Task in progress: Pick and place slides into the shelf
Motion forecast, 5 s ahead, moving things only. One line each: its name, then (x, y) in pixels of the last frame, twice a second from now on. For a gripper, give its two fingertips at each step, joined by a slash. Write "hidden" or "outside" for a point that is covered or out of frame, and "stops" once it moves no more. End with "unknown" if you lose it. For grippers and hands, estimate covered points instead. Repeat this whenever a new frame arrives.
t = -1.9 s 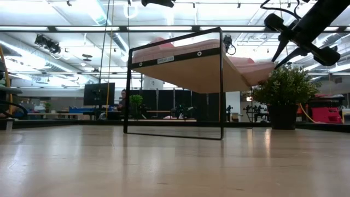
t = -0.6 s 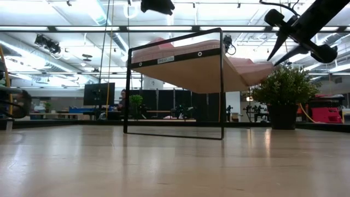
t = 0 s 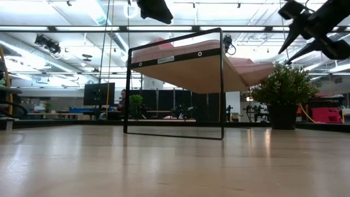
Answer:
robot's left gripper: (170, 24)/(172, 19) (178, 15)/(179, 10) outside (174, 19)/(175, 19) (138, 17)/(138, 17) (104, 9)/(104, 9) (100, 22)/(100, 22) (95, 18)/(95, 17) (93, 30)/(93, 30) (93, 37)/(93, 37) (92, 36)/(92, 36)
robot's right gripper: (277, 55)/(286, 63) (292, 54)/(292, 55) (297, 38)/(298, 38) (302, 33)/(302, 33) (300, 36)/(300, 36) (291, 39)/(291, 39) stops

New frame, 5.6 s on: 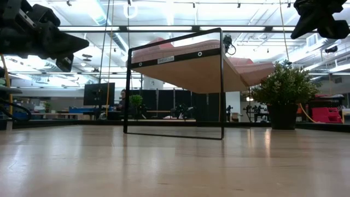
robot's right gripper: (292, 38)/(292, 38) (295, 31)/(295, 31) (280, 20)/(280, 20) (272, 14)/(272, 14) (282, 17)/(282, 17) (281, 24)/(281, 24) (277, 36)/(277, 36) (278, 47)/(278, 47) (278, 51)/(278, 51) (278, 49)/(277, 50) (279, 51)/(278, 53)

